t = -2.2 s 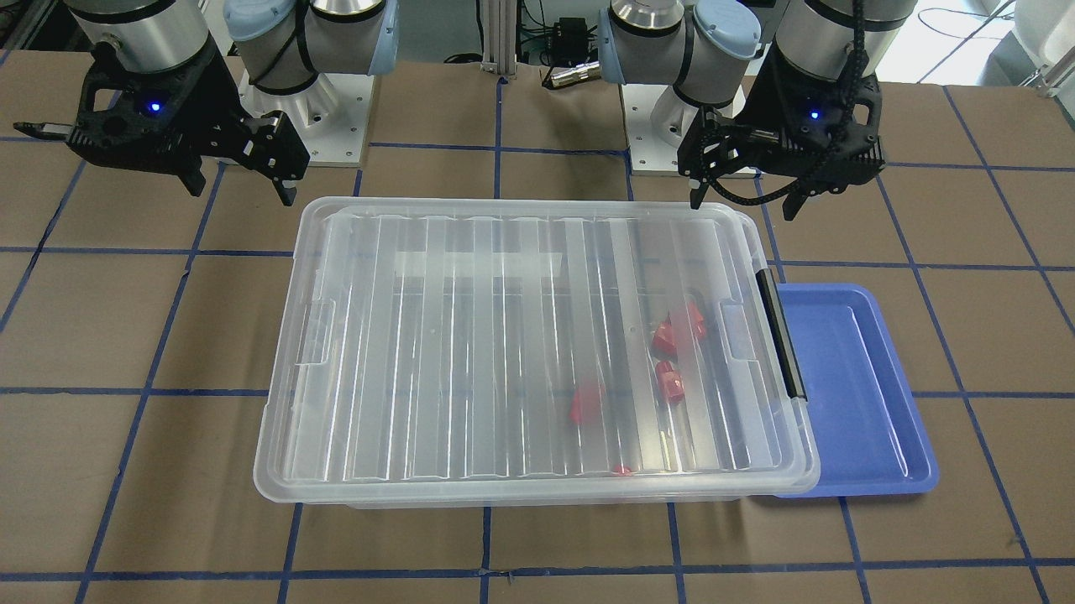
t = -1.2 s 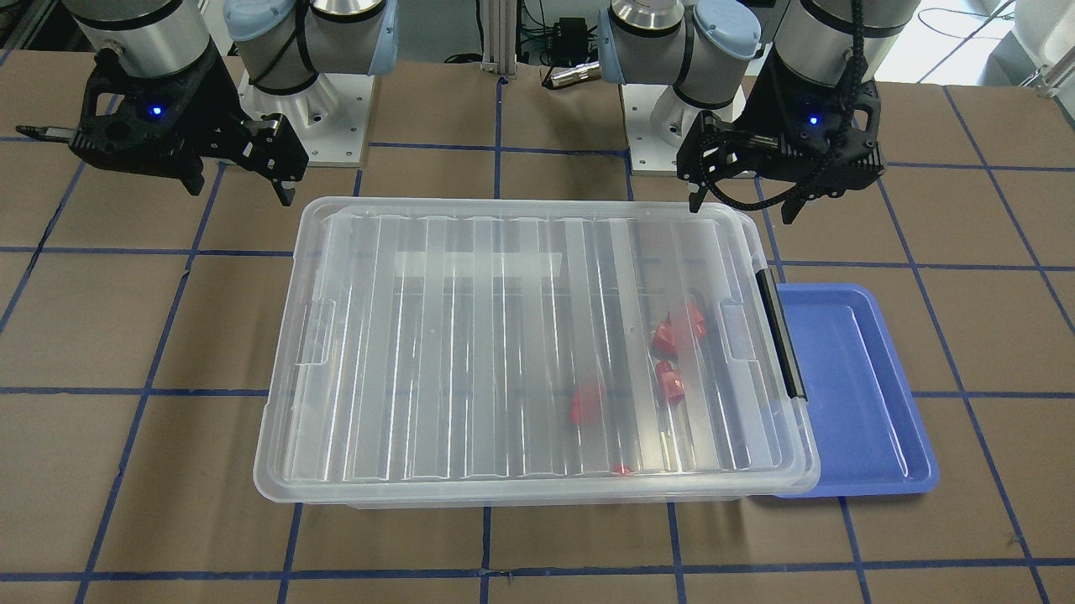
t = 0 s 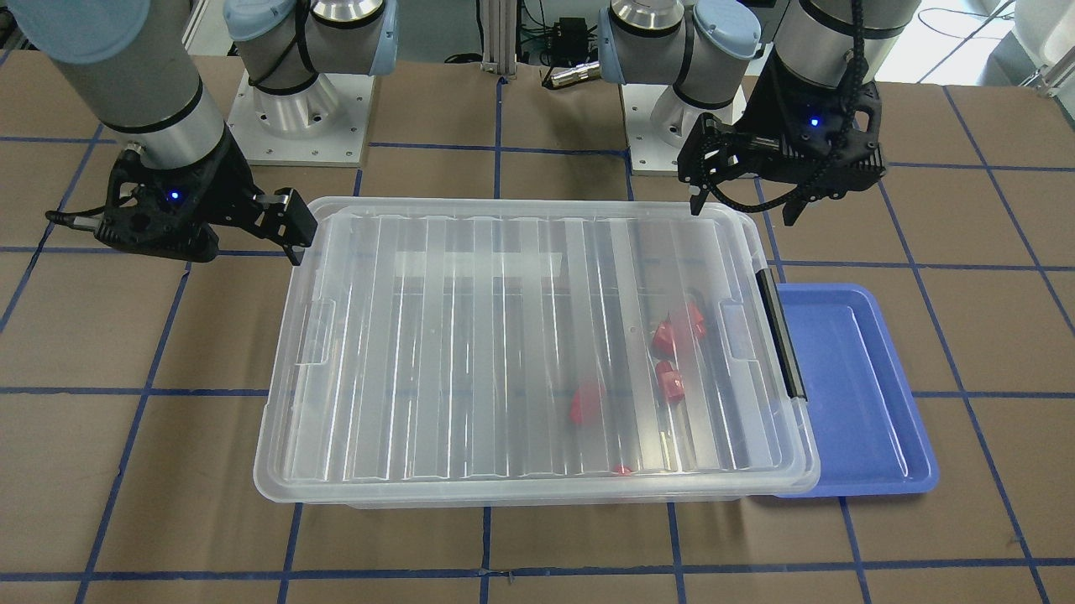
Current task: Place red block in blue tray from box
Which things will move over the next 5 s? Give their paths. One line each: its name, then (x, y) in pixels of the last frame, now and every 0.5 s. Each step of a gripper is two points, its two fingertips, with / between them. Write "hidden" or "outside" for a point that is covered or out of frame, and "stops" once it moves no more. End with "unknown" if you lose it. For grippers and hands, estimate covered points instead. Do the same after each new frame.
clear plastic box lid: (536, 346) (536, 346) (536, 346) (536, 346) (516, 345) (467, 344) (417, 343) (385, 341) (363, 340) (344, 339) (343, 339)
robot's left gripper: (782, 220)/(698, 210) (779, 223)/(696, 214) (778, 223)/(695, 213) (783, 213)/(698, 203) (783, 212)/(698, 202) (785, 208)/(699, 198) (789, 210)/(703, 200) (779, 213)/(696, 204) (750, 261)/(673, 254) (730, 294)/(658, 290) (718, 310)/(650, 306)
robot's right gripper: (296, 254)/(217, 244) (297, 302)/(220, 292) (300, 326)/(225, 316) (303, 334)/(230, 324) (294, 339)/(221, 328) (254, 342)/(181, 331) (190, 338)/(112, 330) (137, 332)/(56, 328) (118, 329)/(36, 326) (107, 326)/(26, 324) (95, 311)/(11, 307)

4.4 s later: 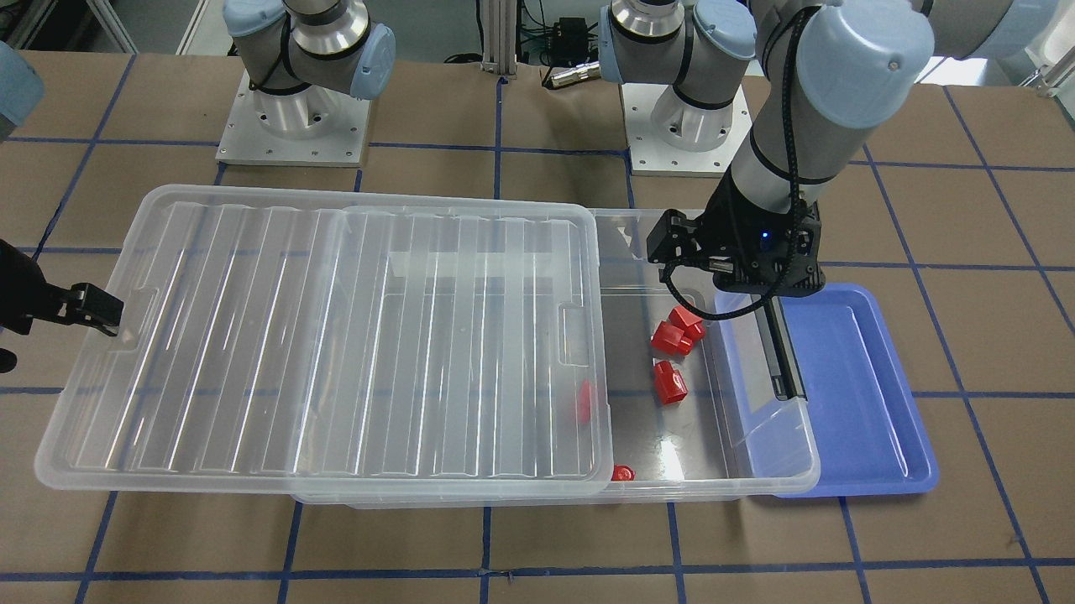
red block: (670, 383) (670, 383) (670, 383) (670, 383) (670, 383) (670, 386) (670, 388) (712, 376) (777, 354) (862, 356) (853, 370)
robot's left gripper: (733, 290)/(661, 286) (719, 309)/(650, 305) (716, 326)/(650, 323) (704, 350)/(641, 347) (692, 366)/(634, 364) (688, 378)/(632, 376) (673, 386)/(651, 386) (693, 382)/(669, 381) (781, 345)/(754, 344) (879, 350)/(855, 346) (867, 383)/(847, 378)
robot's right gripper: (108, 327)/(27, 325) (97, 315)/(13, 311) (99, 281)/(13, 276) (103, 247)/(16, 240) (104, 258)/(17, 251) (100, 262)/(13, 253) (89, 270)/(0, 259) (90, 272)/(2, 260) (92, 273)/(4, 261) stops

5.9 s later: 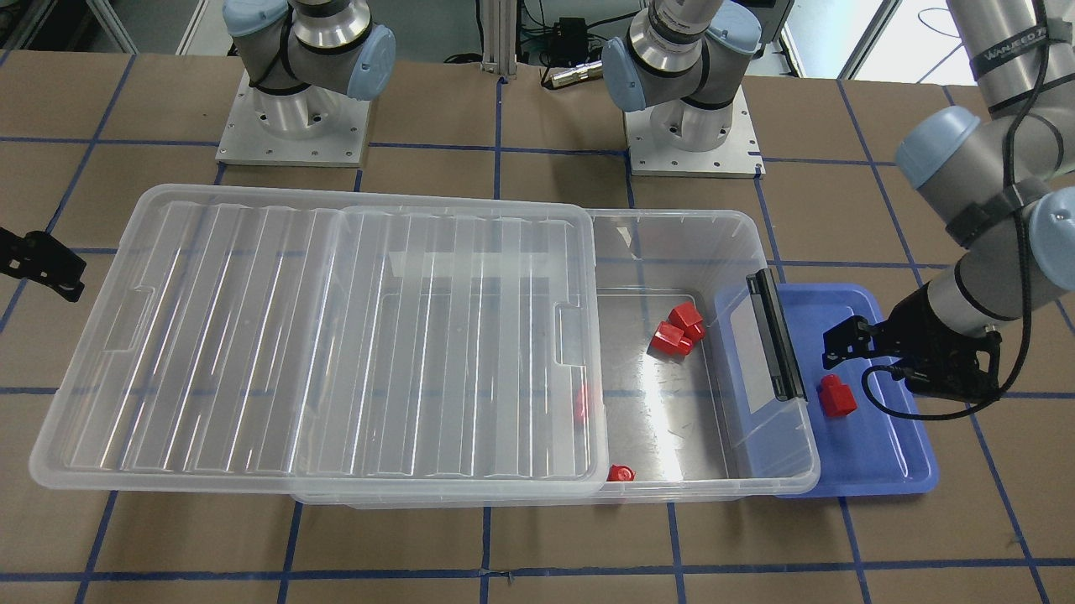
clear plastic box lid: (341, 339) (341, 339) (341, 339) (344, 339) (355, 340) (365, 342) (400, 343) (452, 344) (504, 345) (521, 346) (523, 346)
robot's left gripper: (889, 373)/(827, 363) (861, 311)/(787, 303) (791, 247)/(709, 233) (769, 239)/(686, 224) (774, 255)/(691, 240) (780, 243)/(695, 229) (777, 239)/(693, 225) (777, 237)/(693, 223) (776, 237)/(692, 223) (777, 221)/(693, 207) (777, 217)/(693, 204)
robot's right gripper: (77, 291)/outside (52, 301)/outside (68, 307)/outside (81, 305)/(3, 290) (93, 307)/(16, 292) (104, 309)/(28, 295) (151, 315)/(75, 300) (220, 320)/(145, 303) (261, 318)/(187, 303) (270, 317)/(196, 303) (242, 313)/(161, 296)

